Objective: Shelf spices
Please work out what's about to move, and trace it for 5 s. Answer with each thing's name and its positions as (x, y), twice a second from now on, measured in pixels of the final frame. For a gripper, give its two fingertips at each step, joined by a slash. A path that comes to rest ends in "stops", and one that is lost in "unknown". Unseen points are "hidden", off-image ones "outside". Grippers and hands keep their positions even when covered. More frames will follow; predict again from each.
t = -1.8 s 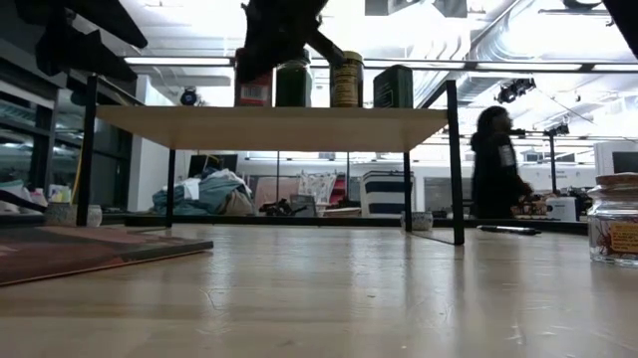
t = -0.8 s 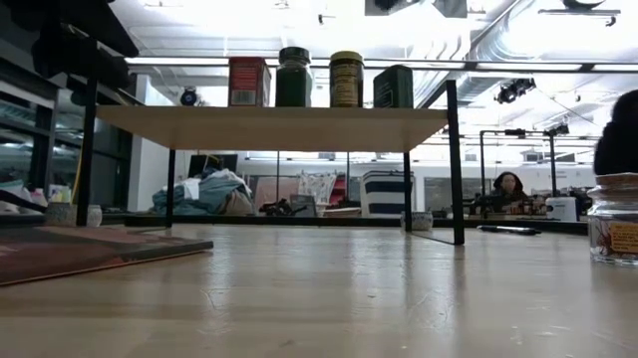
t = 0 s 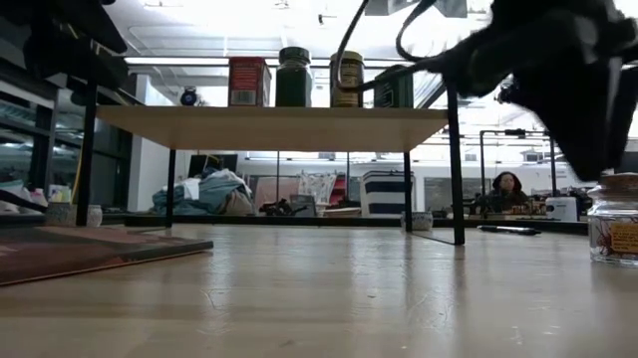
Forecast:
small clear glass spice jar: (620, 220) (624, 221) (573, 129) (383, 65) (358, 70) (352, 88) (352, 88) (350, 88) (333, 87) (282, 84) (244, 82)
robot's left gripper: (121, 86)/(125, 54) (121, 84)/(125, 49) (124, 61)/(126, 18) (147, 18)/outside (143, 20)/outside (142, 22)/outside (137, 23)/outside (138, 27)/outside (151, 3)/outside (147, 27)/outside (145, 35)/(148, 1)
robot's right gripper: (603, 181)/(622, 168) outside (569, 177)/(586, 177) (321, 36)/(346, 52) (341, 81)/(364, 91) (328, 81)/(354, 92) (349, 15)/(372, 27) (405, 90)/(405, 90) (361, 115)/(361, 115) (307, 104)/(307, 104) (266, 76)/(266, 76)

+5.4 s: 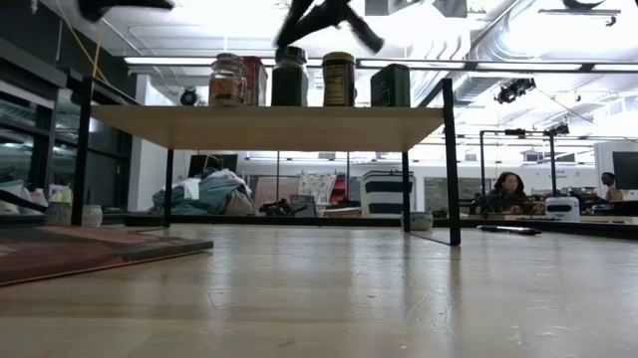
small clear glass spice jar: (228, 82) (228, 82) (228, 82) (223, 83) (217, 87) (216, 88) (191, 92) (185, 94) (185, 94) (188, 96) (191, 97)
robot's left gripper: (171, 11)/outside (260, 24)/outside (263, 61)/(263, 61) (232, 83)/(232, 83) (225, 52)/(225, 52) (243, 65)/(243, 65) (201, 90)/(201, 90) (162, 71)/(162, 71) (170, 80)/(170, 80) (181, 86)/(181, 86) (140, 33)/(140, 33)
robot's right gripper: (274, 49)/(274, 49) (346, 38)/(346, 38) (348, 40)/(348, 40) (348, 40)/(348, 40) (347, 40)/(347, 40) (347, 40)/(347, 40) (347, 40)/(347, 40) (348, 41)/(348, 41) (348, 41)/(348, 41) (348, 41)/(348, 41) (422, 62)/(422, 62)

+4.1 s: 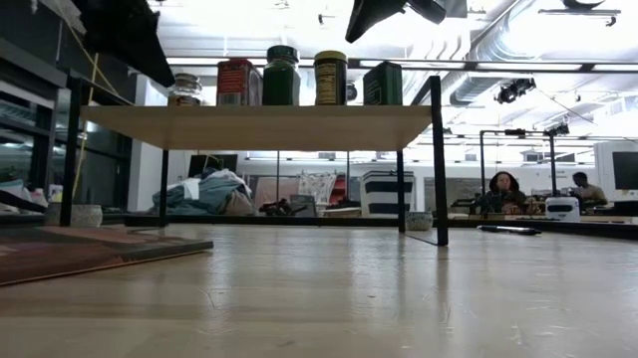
small clear glass spice jar: (185, 94) (189, 96) (192, 97) (197, 98) (211, 96) (228, 96) (234, 96) stops
wooden shelf with black frame: (257, 154) (257, 154) (257, 154) (261, 154) (280, 153) (300, 154) (308, 154) (308, 154) (308, 154) (310, 156) (314, 156)
red spice tin: (239, 86) (239, 86) (239, 86) (242, 85) (258, 84) (274, 84) (281, 85) (281, 85) (281, 85) (283, 87) (285, 88)
green-lidded herb jar: (281, 79) (281, 79) (281, 79) (284, 78) (300, 77) (316, 78) (323, 79) stops
yellow-lidded spice jar: (331, 82) (331, 82) (331, 82) (334, 81) (350, 81) (365, 82) (371, 83) stops
dark green spice tin: (383, 87) (383, 87) (383, 87) (386, 87) (402, 88) (417, 89) (423, 89) stops
robot's left gripper: (173, 84)/(173, 84) (176, 57)/(176, 57) (132, 42)/(132, 42) (102, 112)/(102, 112) (119, 117)/(119, 117) (149, 112)/(149, 112) (159, 7)/(159, 7) outside (118, 15)/(118, 15) (147, 52)/(147, 52) (153, 73)/(153, 73)
robot's right gripper: (348, 41)/(348, 41) (357, 47)/(357, 47) (436, 60)/(436, 60) (484, 58)/(484, 58) (481, 106)/(481, 106) (486, 93)/(486, 93) (459, 45)/(459, 45) (416, 24)/(416, 24) (434, 64)/(434, 64) (451, 116)/(451, 116) (453, 96)/(453, 96)

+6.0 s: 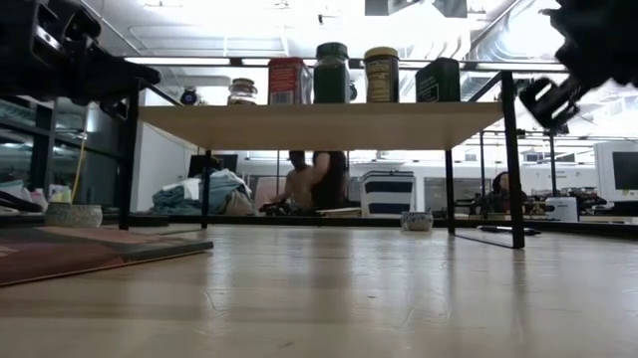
small clear glass spice jar: (242, 97) (238, 95) (236, 95) (242, 103) (245, 104) (247, 105) (247, 105) (247, 105) (250, 111) (252, 116) (252, 116)
wooden shelf with black frame: (322, 154) (314, 153) (309, 153) (311, 158) (312, 159) (313, 160) (313, 160) (313, 160) (315, 163) stops
red spice tin: (289, 85) (286, 83) (285, 85) (287, 95) (289, 96) (290, 97) (290, 97) (290, 97) (291, 103) stops
green-lidded herb jar: (332, 77) (328, 77) (325, 80) (325, 91) (326, 93) (327, 94) (327, 94) (327, 94) (327, 99) stops
yellow-lidded spice jar: (382, 79) (375, 81) (370, 86) (366, 96) (365, 98) (364, 99) (364, 99) (364, 99) (365, 103) stops
dark green spice tin: (438, 84) (429, 89) (420, 95) (412, 104) (410, 107) stops
robot's left gripper: (160, 84)/(160, 84) (151, 78)/(151, 78) (142, 77)/(142, 77) (160, 76)/(160, 76) (139, 96)/(139, 96) (157, 99)/(157, 99) (127, 70)/(127, 70) (159, 96)/(159, 96) (175, 113)/(175, 113) (157, 111)/(157, 111) (148, 87)/(148, 87)
robot's right gripper: (566, 20)/(565, 20) (511, 125)/(511, 125) (482, 122)/(482, 122) (468, 131)/(468, 131) (463, 137)/(463, 137) (461, 138)/(461, 138) (462, 137)/(462, 137) (461, 138)/(461, 138) (461, 135)/(461, 135) (466, 126)/(466, 126) (472, 138)/(472, 138)

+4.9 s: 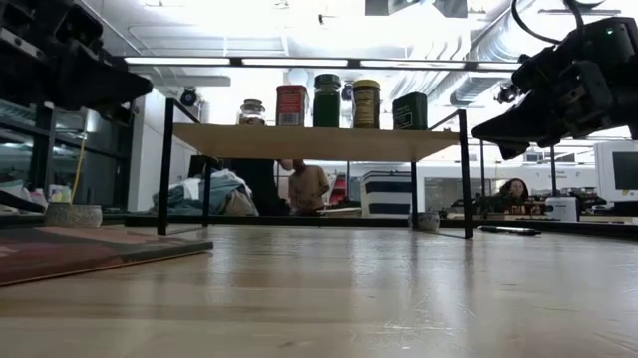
robot's left gripper: (151, 85)/(151, 85) (144, 120)/(144, 119) (143, 73)/(142, 73) (157, 74)/(156, 74) (164, 81)/(164, 80) stops
robot's right gripper: (471, 134)/(471, 134) (474, 160)/(474, 160) (483, 133)/(483, 133) (496, 83)/(496, 83) (505, 77)/(505, 77) stops

